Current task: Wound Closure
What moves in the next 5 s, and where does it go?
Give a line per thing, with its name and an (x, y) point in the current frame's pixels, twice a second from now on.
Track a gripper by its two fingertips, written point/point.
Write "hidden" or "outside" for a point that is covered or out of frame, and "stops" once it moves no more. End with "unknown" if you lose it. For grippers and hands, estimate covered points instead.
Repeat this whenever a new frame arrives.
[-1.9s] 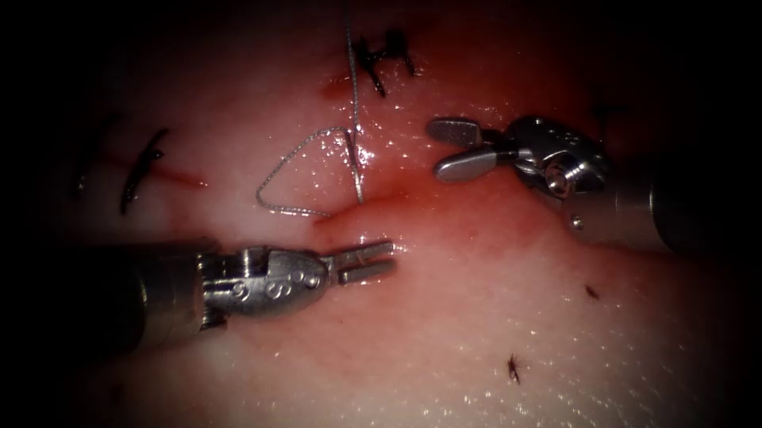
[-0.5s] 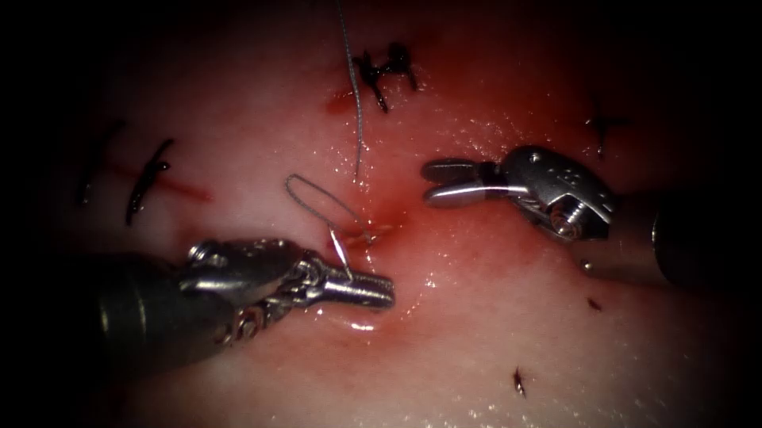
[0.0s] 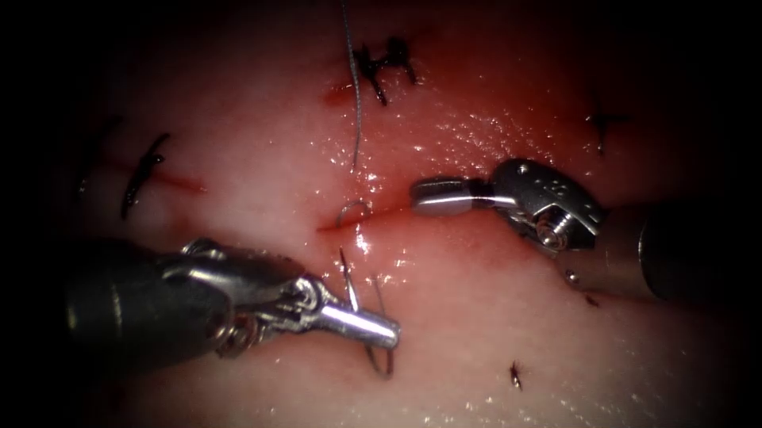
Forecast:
curved suture needle: (368, 334) (312, 334) (297, 363) (281, 367) (273, 344) (276, 376) (175, 325) (161, 304) (176, 298) (188, 294) (194, 292)
grey suture thread: (357, 176) (354, 149) (352, 149) (349, 152) (344, 174) (346, 246) (323, 210) (317, 196) (317, 194) (312, 295) (295, 334)
left gripper: (398, 328)/(395, 344) (332, 345)/(329, 372) (315, 399)/(312, 419) (304, 405)/(301, 426) (300, 382)/(302, 413) (299, 417)/(303, 423) (201, 382)/(209, 408) (192, 367)/(201, 399) (212, 362)/(220, 393) (219, 348)/(229, 376) (223, 343)/(232, 371)
right gripper: (411, 189)/(413, 207) (402, 232)/(418, 296) (355, 248)/(363, 302) (337, 255)/(341, 285) (346, 278)/(347, 291) (343, 400)/(345, 403) (364, 335)/(371, 396) (364, 291)/(369, 342) (356, 264)/(357, 285) (350, 372)/(351, 376) (347, 394)/(356, 426)

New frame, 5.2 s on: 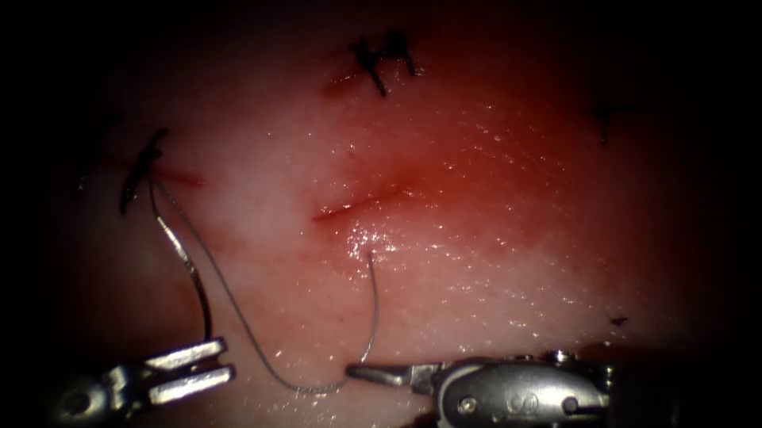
curved suture needle: (194, 291) (190, 288) (188, 285) (219, 267) (333, 217) (411, 174) (359, 153) (371, 156) (394, 172) (396, 178) (389, 171)
grey suture thread: (286, 326) (283, 326) (278, 318) (325, 264) (461, 175) (530, 111) (503, 100) (473, 120) (449, 101) (436, 83) (418, 76)
left gripper: (224, 345)/(233, 373) (220, 343)/(230, 371) (218, 341)/(227, 370) (252, 328)/(261, 357) (373, 283)/(380, 311) (451, 237)/(455, 260) (398, 217)/(399, 236) (405, 221)/(406, 239) (425, 234)/(424, 253) stops
right gripper: (346, 371)/(361, 426) (366, 285)/(378, 351) (370, 250)/(376, 298) (441, 267)/(440, 282) (613, 210)/(614, 234) (699, 115)/(706, 150) (714, 141)/(721, 178) (561, 168)/(557, 221) (439, 134)/(426, 188) (403, 132)/(391, 167) (372, 145)/(367, 164)

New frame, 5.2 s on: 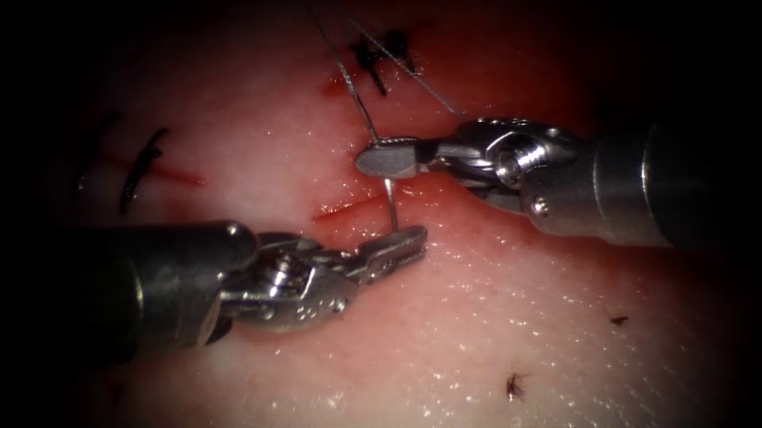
curved suture needle: (386, 169) (401, 162) (388, 168) (374, 175) (361, 181) (354, 200) (354, 202) (348, 194) (359, 177) (365, 154) (352, 104)
grey suture thread: (411, 74) (411, 42) (402, 44) (394, 46) (383, 50) (399, 57) (392, 62) (412, 62) (401, 47) (395, 38) (403, 51)
left gripper: (425, 232)/(424, 252) (376, 203)/(381, 275) (384, 195)/(393, 247) (392, 186)/(405, 219) (399, 183)/(406, 193) (391, 220)/(392, 226) (395, 222)/(396, 228) (388, 214)/(389, 221) (341, 199)/(369, 272) (311, 193)/(356, 305) (349, 218)/(370, 264)
right gripper: (360, 150)/(357, 163) (368, 105)/(367, 121) (353, 104)/(354, 123) (339, 103)/(342, 126) (329, 112)/(333, 137) (331, 106)/(349, 184) (333, 105)/(326, 158) (319, 131)/(317, 147) (324, 113)/(324, 133) (327, 89)/(328, 112) (322, 43)/(322, 63)

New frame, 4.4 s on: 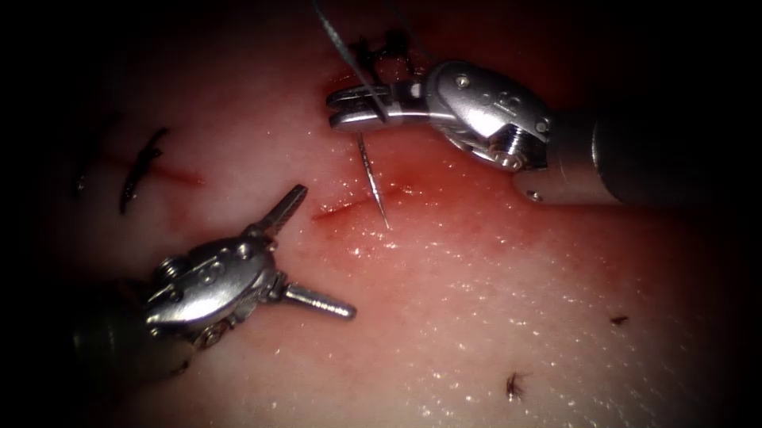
curved suture needle: (368, 164) (354, 114) (352, 114) (357, 146) (368, 162) (359, 170) (347, 183) (347, 190) (344, 202) (342, 214) (344, 195)
grey suture thread: (393, 36) (401, 48) (378, 67) (333, 89) (351, 105) (347, 74) (327, 59) (318, 55) (294, 69) (270, 82) (305, 71)
left gripper: (304, 188)/(354, 313) (341, 213)/(367, 272) (361, 236)/(373, 261) (370, 256)/(374, 269) (361, 221)/(374, 247) (380, 249)/(389, 267) (382, 269)/(390, 285) (380, 274)/(385, 290) (374, 276)/(378, 292) (368, 278)/(371, 294) (368, 279)/(371, 294)
right gripper: (327, 99)/(330, 121) (323, 52)/(323, 73) (324, 60)/(323, 80) (329, 105)/(327, 125) (342, 124)/(338, 144) (327, 119)/(326, 139) (308, 119)/(307, 136) (309, 123)/(307, 138) (311, 145)/(309, 163) (313, 166)/(312, 189) (292, 130)/(294, 183)

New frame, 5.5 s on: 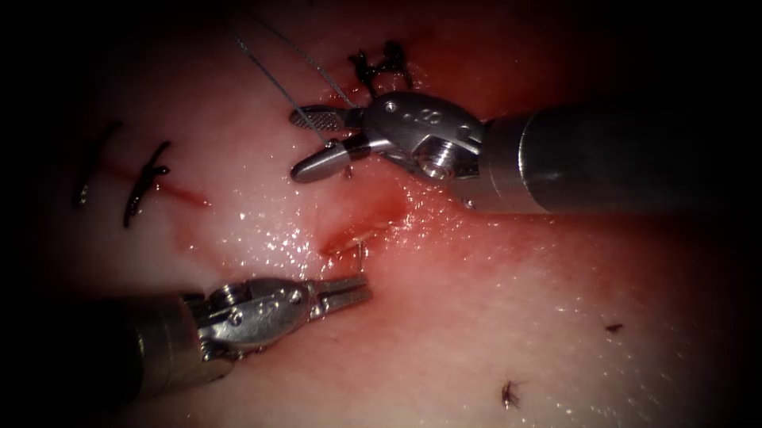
curved suture needle: (351, 202) (351, 200) (353, 214) (355, 231) (356, 217) (357, 203) (358, 195) (361, 215) (370, 247) (367, 226) (355, 137)
grey suture thread: (301, 64) (310, 64) (322, 73) (335, 83) (337, 82) (339, 82) (338, 82) (324, 85) (329, 90) (341, 97) (355, 111)
left gripper: (367, 279)/(370, 295) (366, 281)/(369, 295) (364, 284)/(367, 300) (362, 289)/(366, 304) (364, 262)/(372, 289) (366, 235)/(379, 273) (370, 218)/(385, 261) (382, 242)/(390, 267) (397, 275)/(400, 292) (394, 254)/(397, 276) (386, 169)/(393, 195)
right gripper: (290, 117)/(293, 176) (308, 121)/(305, 141) (317, 141)/(313, 160) (326, 164)/(320, 182) (353, 150)/(349, 177) (379, 135)/(378, 172) (400, 127)/(401, 171) (401, 144)/(401, 185) (399, 159)/(398, 195) (403, 162)/(406, 204) (408, 164)/(412, 210)

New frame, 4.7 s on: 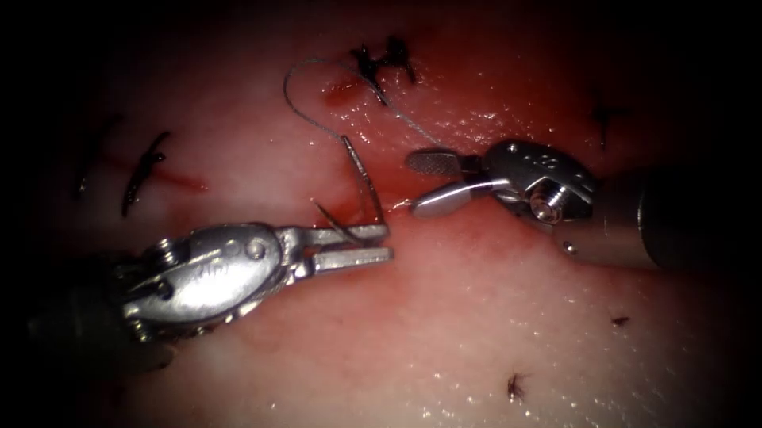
curved suture needle: (362, 202) (354, 126) (365, 171) (381, 185) (396, 197) (385, 178) (377, 178) (385, 214) (377, 196) (371, 195) (366, 194)
grey suture thread: (343, 100) (358, 117) (355, 126) (353, 127) (352, 128) (353, 125) (352, 125) (356, 127) (371, 119) (374, 121) (377, 122)
left gripper: (387, 231)/(392, 254) (388, 161)/(395, 186) (400, 215)/(405, 236) (414, 230)/(416, 250) (427, 245)/(429, 264) (372, 242)/(374, 257) (349, 232)/(351, 245) (361, 221)/(362, 234) (357, 224)/(345, 241) (357, 222)/(345, 246) (356, 221)/(344, 251)
right gripper: (406, 160)/(412, 209) (411, 161)/(414, 203) (414, 145)/(416, 173) (389, 159)/(389, 178) (366, 172)/(363, 183) (357, 135)/(355, 148) (349, 122)/(346, 138) (350, 140)/(350, 159) (349, 114)/(349, 136) stops

